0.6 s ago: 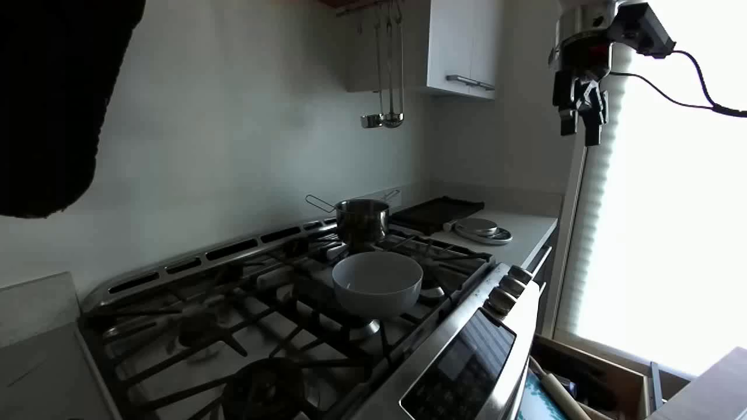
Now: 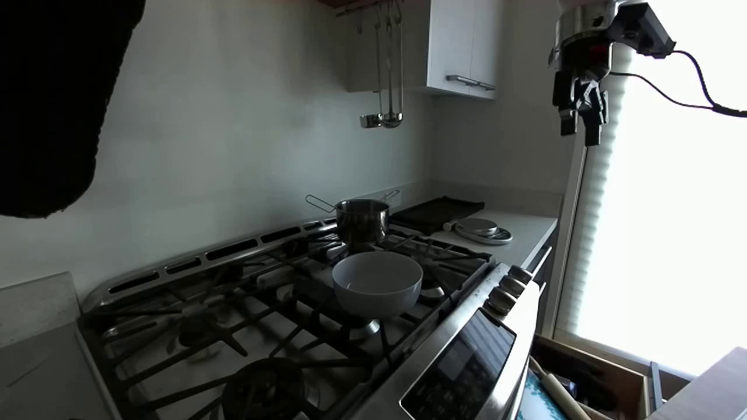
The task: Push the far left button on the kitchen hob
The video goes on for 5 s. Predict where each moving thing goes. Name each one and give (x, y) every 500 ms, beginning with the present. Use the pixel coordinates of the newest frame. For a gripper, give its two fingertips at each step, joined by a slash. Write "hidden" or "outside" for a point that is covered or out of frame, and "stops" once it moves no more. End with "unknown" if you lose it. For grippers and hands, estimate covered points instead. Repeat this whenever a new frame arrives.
robot gripper: (568, 134)/(593, 145) (555, 101)/(575, 111) (541, 67)/(557, 78) (530, 41)/(543, 51) outside outside outside outside outside outside outside

